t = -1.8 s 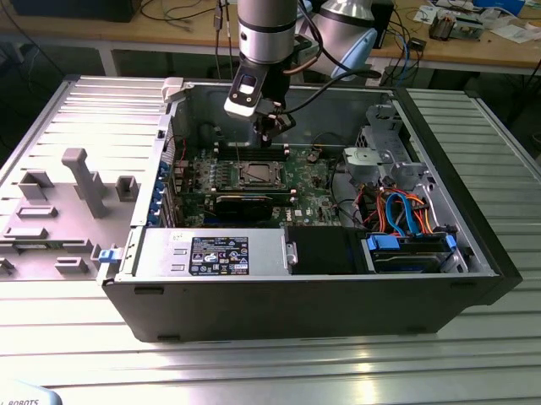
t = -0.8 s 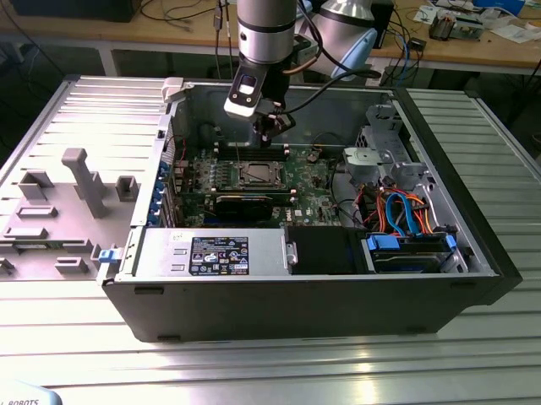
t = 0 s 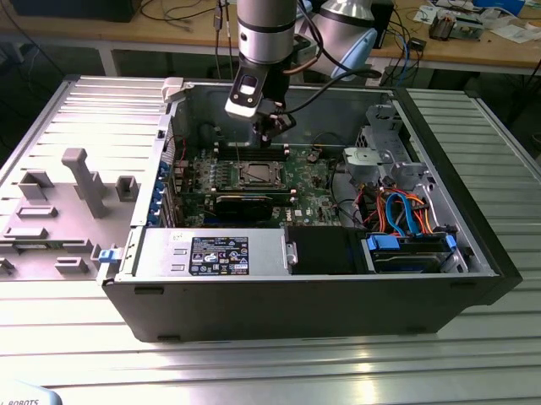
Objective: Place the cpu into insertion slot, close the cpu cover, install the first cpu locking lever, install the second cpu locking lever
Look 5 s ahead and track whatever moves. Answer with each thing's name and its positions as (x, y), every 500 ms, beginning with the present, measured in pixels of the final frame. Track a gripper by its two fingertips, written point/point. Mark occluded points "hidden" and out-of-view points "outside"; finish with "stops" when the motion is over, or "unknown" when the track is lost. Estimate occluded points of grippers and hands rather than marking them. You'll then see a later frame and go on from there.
gripper: (263, 146)/(263, 146) (262, 146)/(262, 146) (262, 146)/(261, 146) (259, 146)/(259, 146) (257, 146)/(257, 146) (257, 146)/(257, 146) (257, 146)/(257, 146) (255, 146)/(254, 146) stops

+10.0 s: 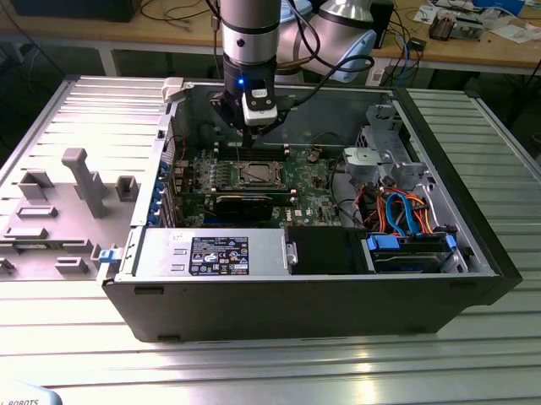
gripper: (249, 146)/(248, 146) (248, 146)/(248, 146) (247, 146)/(247, 146) (247, 146)/(247, 146) (247, 146)/(247, 146) (247, 146)/(247, 146) (246, 146)/(246, 146) (244, 146)/(243, 146) (237, 146)/(237, 146) stops

